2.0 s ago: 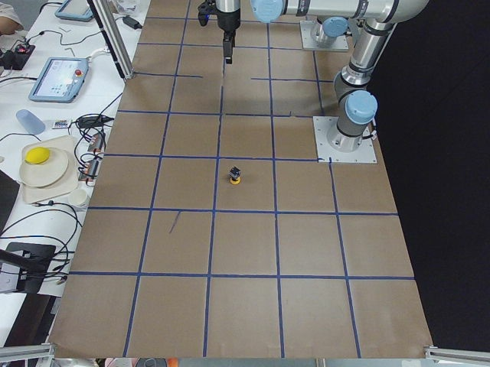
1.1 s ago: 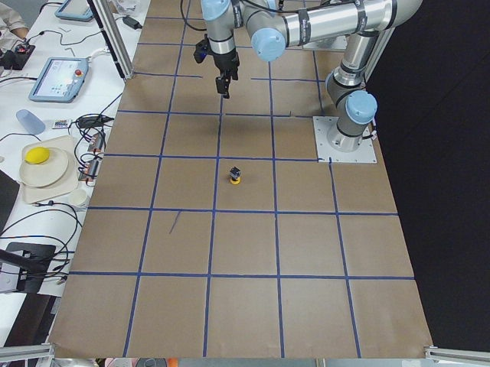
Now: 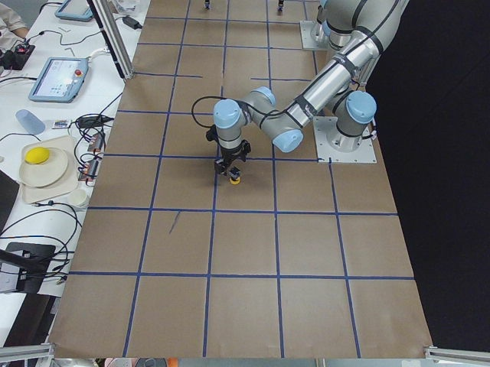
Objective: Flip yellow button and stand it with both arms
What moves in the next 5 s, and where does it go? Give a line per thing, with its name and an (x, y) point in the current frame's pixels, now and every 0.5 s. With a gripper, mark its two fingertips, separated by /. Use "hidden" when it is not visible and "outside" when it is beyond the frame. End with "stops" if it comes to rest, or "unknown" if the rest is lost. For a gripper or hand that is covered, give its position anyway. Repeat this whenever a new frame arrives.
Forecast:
yellow push button with black body: (235, 175) (235, 175) (235, 175) (232, 157) (227, 132) hidden hidden hidden hidden hidden hidden
robot's left gripper: (226, 174)/(243, 162) (228, 180)/(245, 169) (231, 180)/(241, 172) (228, 172)/(234, 168) (226, 131)/(232, 126) (228, 70)/(232, 63) (233, 19)/(235, 10) outside outside stops

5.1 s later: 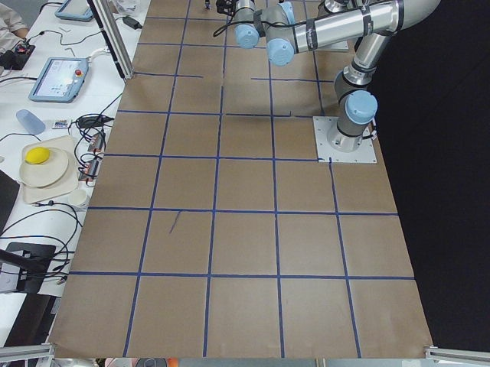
robot's left gripper: outside outside outside outside outside outside outside (239, 27)/(239, 5) (229, 68)/(232, 48) (222, 74)/(228, 58) (223, 64)/(231, 50)

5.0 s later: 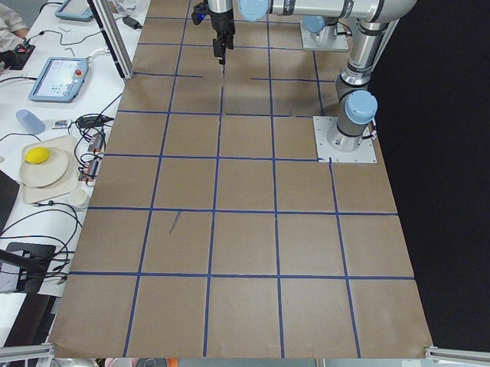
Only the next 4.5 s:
robot's right gripper: outside outside (249, 1)/outside (246, 2)/outside (247, 2)/outside outside outside outside outside outside

